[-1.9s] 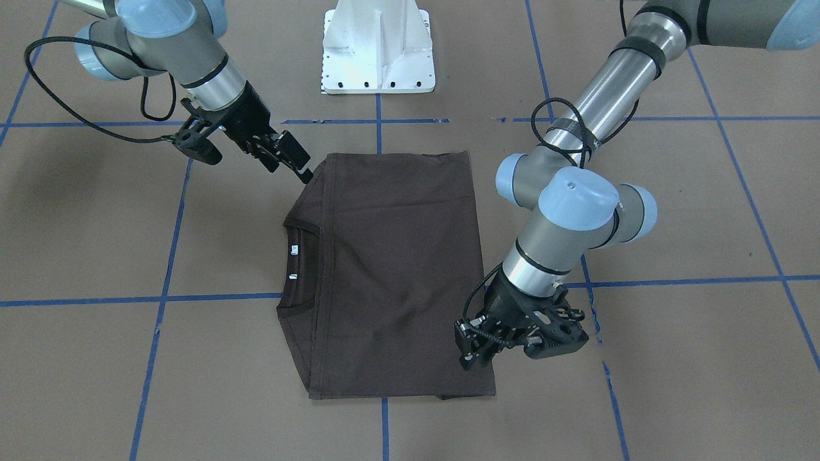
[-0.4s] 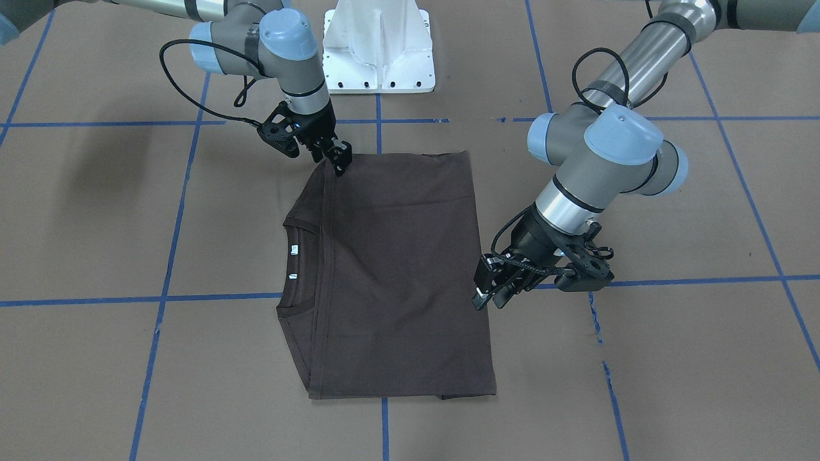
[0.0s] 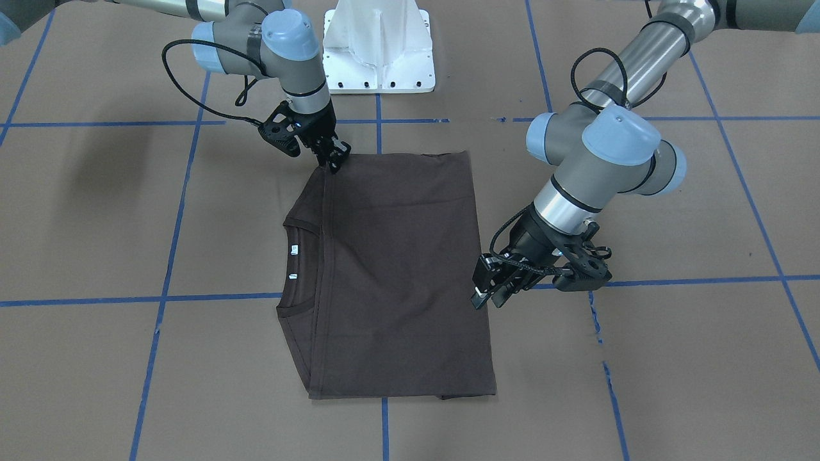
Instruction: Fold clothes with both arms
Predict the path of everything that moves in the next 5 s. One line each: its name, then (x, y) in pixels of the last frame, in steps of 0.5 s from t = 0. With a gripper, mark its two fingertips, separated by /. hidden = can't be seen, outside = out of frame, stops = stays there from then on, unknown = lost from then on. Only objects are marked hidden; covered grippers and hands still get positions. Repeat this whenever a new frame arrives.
dark brown T-shirt: (389, 275) (389, 275) (389, 275) (389, 275) (389, 275) (389, 275) (389, 273) (386, 268) (382, 261) stops
robot's left gripper: (493, 306)/(474, 307) (492, 306)/(473, 307) (492, 305)/(473, 306) (492, 305)/(473, 307) (492, 305)/(473, 307) (492, 305)/(473, 307) (487, 274)/(470, 275) (462, 186)/(446, 187) (443, 147)/(428, 150) (454, 140)/(438, 145) (455, 141)/(439, 146)
robot's right gripper: (338, 172)/(323, 163) (329, 168)/(329, 168) (331, 167)/(329, 165) (338, 170)/(322, 160) (338, 169)/(322, 160) (331, 165)/(331, 165) (332, 160)/(331, 159) (316, 146)/(316, 146) stops

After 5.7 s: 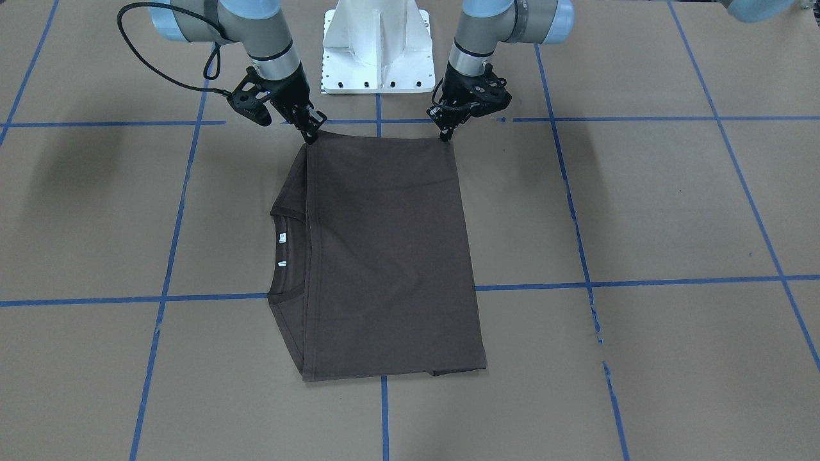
dark brown T-shirt: (379, 257) (376, 252) (372, 248) (369, 245) (366, 260) (364, 273) stops
robot's left gripper: (445, 142)/(441, 143) (439, 127)/(439, 127) (438, 98)/(437, 98) (453, 175)/(452, 175) (462, 256)/(461, 257) (495, 344)/(476, 349) (543, 348)/(514, 354) (711, 318)/(677, 312) outside outside outside
robot's right gripper: (312, 142)/(312, 142) (311, 132)/(311, 132) (296, 119)/(296, 119) (291, 185)/(290, 185) (296, 258)/(296, 257) (297, 330)/(286, 323) (257, 372)/(214, 349) (67, 376)/(15, 363) outside outside outside

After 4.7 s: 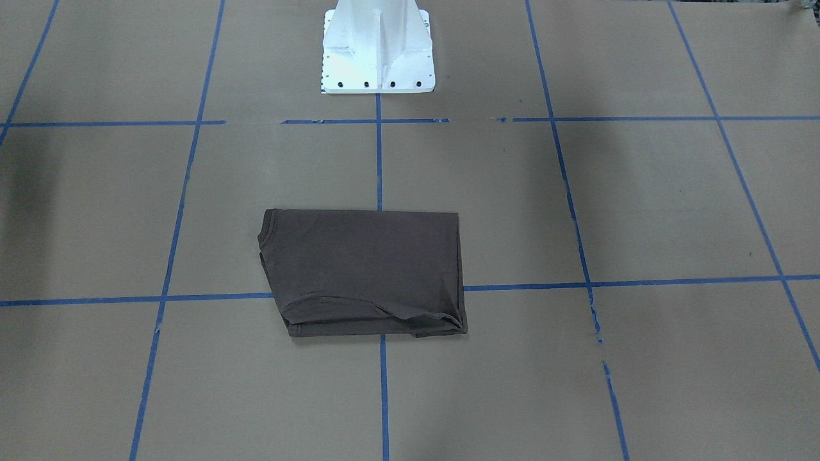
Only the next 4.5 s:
robot's left gripper: outside outside outside outside/(812, 147) outside/(809, 141) outside/(810, 143) outside/(810, 143) outside/(811, 144) stops

